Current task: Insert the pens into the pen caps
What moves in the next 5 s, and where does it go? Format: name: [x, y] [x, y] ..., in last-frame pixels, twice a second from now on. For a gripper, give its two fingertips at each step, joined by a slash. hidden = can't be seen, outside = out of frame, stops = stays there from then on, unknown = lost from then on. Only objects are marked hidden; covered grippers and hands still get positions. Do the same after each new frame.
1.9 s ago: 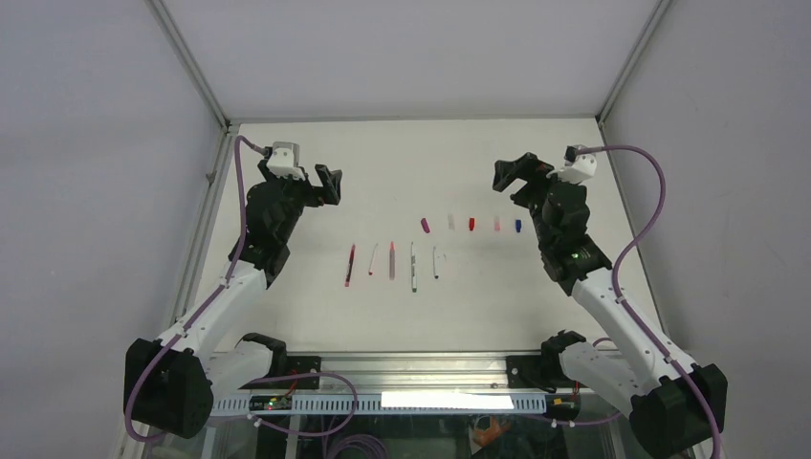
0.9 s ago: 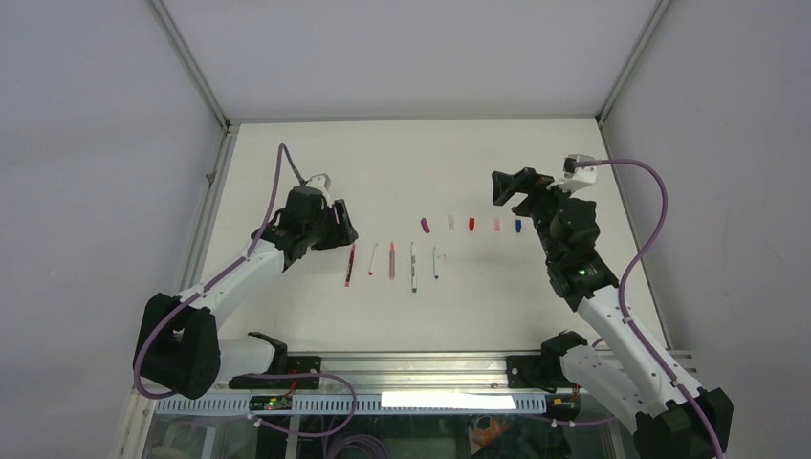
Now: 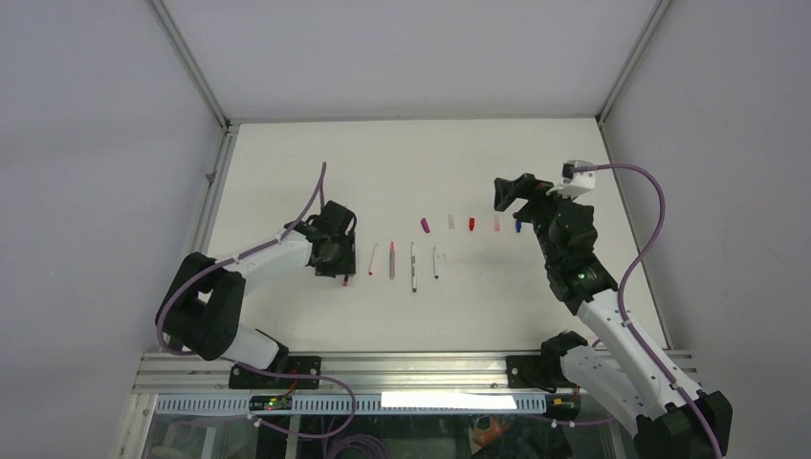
red and black pen: [348, 265] [348, 265] [356, 241] [382, 235] [400, 230] [403, 231] [402, 227] [396, 229] [391, 230] [386, 239] [382, 242]
robot's left gripper: [335, 274]/[351, 273] [348, 272]/[349, 272] [354, 251]/[356, 251] [380, 244]/[381, 244] [398, 239]/[399, 240] [403, 240]/[404, 241] [404, 246]/[413, 251] [402, 243]/[404, 244] [398, 247]/[400, 248] [389, 255]/[391, 256] [385, 258]/[387, 259]
robot's right gripper: [499, 178]/[533, 185] [502, 178]/[537, 185] [486, 183]/[518, 189] [429, 205]/[450, 202] [397, 216]/[416, 208] [400, 212]/[400, 212] [399, 208]/[399, 207] [393, 210]/[393, 210] [396, 209]/[418, 203] [464, 181]/[494, 182] [456, 185]/[475, 184]

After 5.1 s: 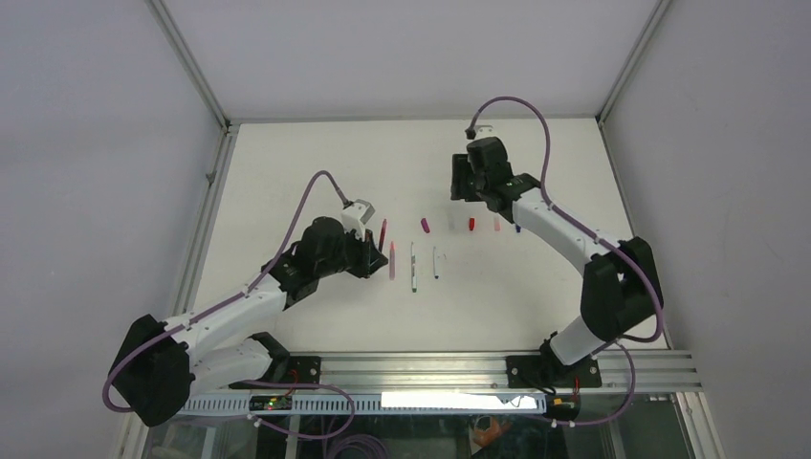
red and black pen: [381, 242] [376, 246] [376, 246] [376, 246] [376, 246] [386, 243] [399, 235] [406, 224] stops
clear pen cap: [451, 222] [451, 222] [451, 222] [451, 222] [450, 222] [437, 209] [417, 183] [413, 185] [411, 188] [409, 191] [409, 197]
robot's left gripper: [384, 258]/[386, 259] [380, 262]/[382, 263] [379, 261]/[381, 262] [379, 262]/[381, 263] [379, 263]/[381, 263] [384, 263]/[386, 264] [406, 250]/[408, 251] [414, 239]/[416, 240] stops
robot's right gripper: [455, 187]/[473, 187] [446, 210]/[456, 209] [444, 213]/[453, 211] [447, 214]/[455, 212] [451, 216]/[452, 215] [447, 217]/[447, 217] [419, 171]/[419, 171] [415, 175]/[415, 175] [412, 176]/[413, 176] [410, 179]/[410, 179] [409, 185]/[409, 185]

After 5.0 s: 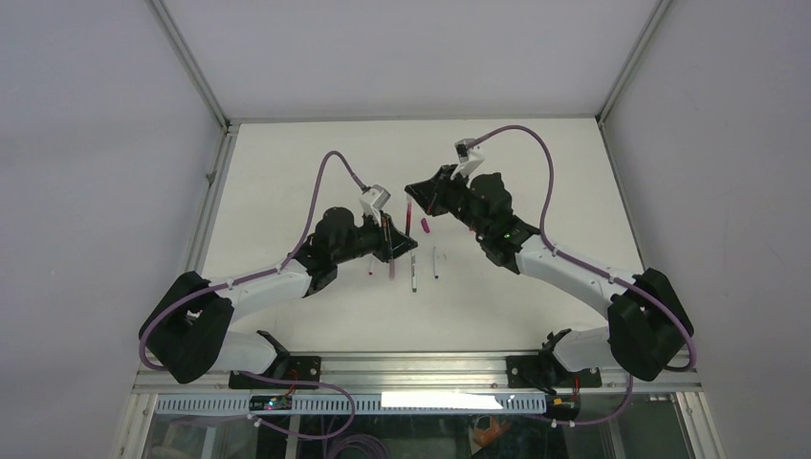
red and black pen: [408, 224] [408, 224] [408, 222] [405, 222] [398, 226] [387, 225] [380, 228] [381, 223] [379, 210] [356, 225] [351, 246]
clear pen cap: [409, 198] [411, 200] [412, 199] [410, 199] [403, 204] [393, 203] [385, 205] [385, 198] [383, 185] [357, 201] [355, 225]
robot's left gripper: [415, 241]/[416, 242] [413, 241]/[415, 242] [411, 237]/[412, 238] [407, 236]/[409, 237] [398, 240]/[400, 241] [386, 238]/[388, 240] [380, 238]/[382, 239] [386, 229]/[388, 230] [385, 218]/[388, 220] [355, 244]/[357, 244] [350, 262]/[353, 262]
robot's right gripper: [409, 186]/[409, 186] [412, 190]/[412, 190] [414, 189]/[414, 189] [411, 191]/[412, 191] [405, 197]/[405, 197] [392, 199]/[393, 199] [386, 202]/[387, 202] [382, 202]/[388, 200] [405, 192]/[428, 181] [441, 211]/[464, 203] [440, 223]/[463, 217]

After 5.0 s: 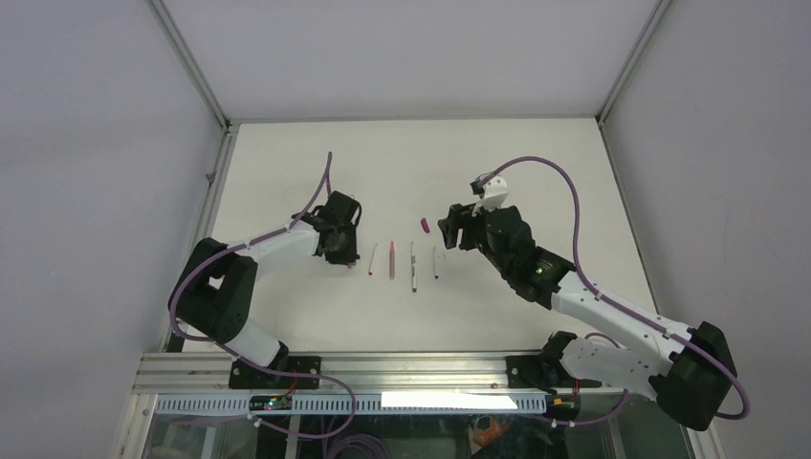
orange-tipped highlighter pen: [392, 260] [392, 260] [392, 260] [392, 260] [392, 260] [393, 259] [401, 248] [399, 216] [405, 211] [408, 208] [404, 214]
robot's left gripper: [350, 262]/[353, 262] [346, 260]/[356, 259] [328, 265]/[344, 261] [330, 254]/[347, 250] [334, 254]/[350, 250] [334, 254]/[350, 250] [346, 255]/[361, 253] [377, 229]/[389, 230] [398, 224]/[408, 227] [411, 220]/[416, 222] [414, 222]/[415, 222]
robot's right gripper: [440, 221]/[464, 214] [428, 238]/[451, 233] [392, 234]/[408, 231] [390, 237]/[400, 235] [391, 248]/[398, 247] [391, 249]/[393, 248] [400, 241]/[400, 241] [399, 199]/[399, 199] [404, 199]/[404, 199] [405, 195]/[405, 195] [401, 194]/[424, 191]

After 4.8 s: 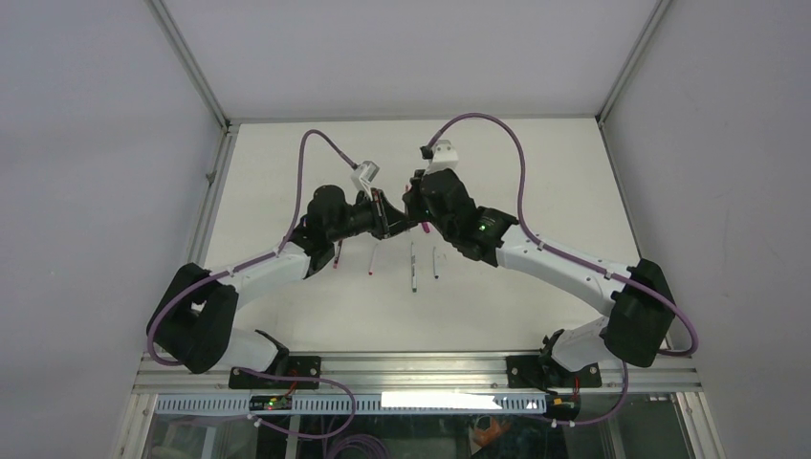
orange-tipped highlighter pen: [408, 208] [399, 220] [390, 227] [387, 229] [387, 230] [391, 231] [405, 224] [411, 217] [405, 218] [400, 224] [399, 229]
robot's left gripper: [414, 219]/[416, 220] [407, 231]/[409, 232] [392, 240]/[394, 240] [388, 243]/[390, 244] [388, 244]/[390, 245] [388, 247]/[391, 248] [413, 236]/[415, 237] [419, 229]/[420, 230] [409, 231]/[411, 232] [404, 241]/[405, 242] [401, 242]/[403, 244]
robot's right gripper: [407, 196]/[407, 196] [456, 165]/[480, 168] [497, 200]/[509, 202] [493, 211]/[504, 212] [493, 215]/[501, 215] [493, 215]/[494, 215] [462, 172]/[462, 172] [499, 181]/[521, 197] [494, 194]/[513, 208] [495, 229]/[509, 211] [501, 243]/[506, 229]

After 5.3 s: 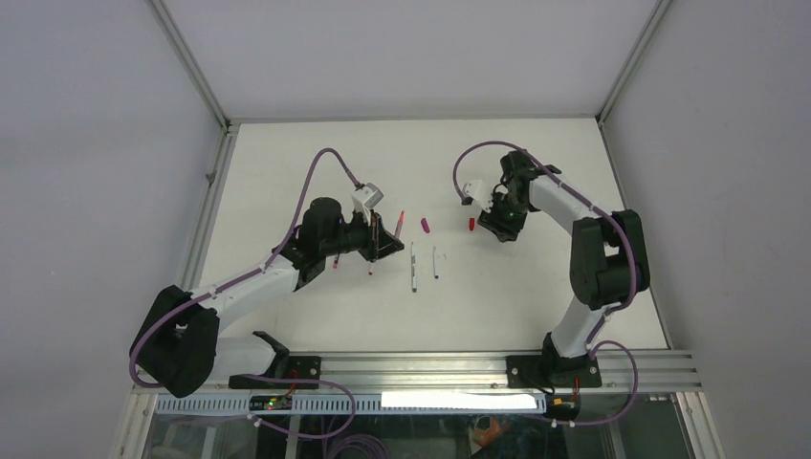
orange-tipped highlighter pen: [398, 231] [398, 231] [398, 231] [398, 231] [397, 228] [401, 219] stops
pale orange pen cap: hidden hidden hidden hidden [460, 188] [421, 190] [401, 189] [406, 178] [407, 178] [407, 185] [405, 189]
robot's left gripper: [401, 243]/[403, 244] [401, 243]/[403, 244] [401, 243]/[403, 244] [401, 242]/[402, 244] [400, 242]/[402, 243] [405, 229]/[406, 230] [411, 224]/[413, 226] [412, 224]/[414, 226] [411, 225]/[412, 227] stops
robot's right gripper: [502, 239]/[506, 225] [504, 237]/[507, 224] [504, 238]/[507, 230] [501, 232]/[501, 231] [461, 185]/[461, 184] [413, 195]/[414, 194] [398, 191]/[399, 190] [406, 177]/[407, 176] [407, 176]/[408, 175] [405, 187]/[406, 186] [403, 193]/[404, 192]

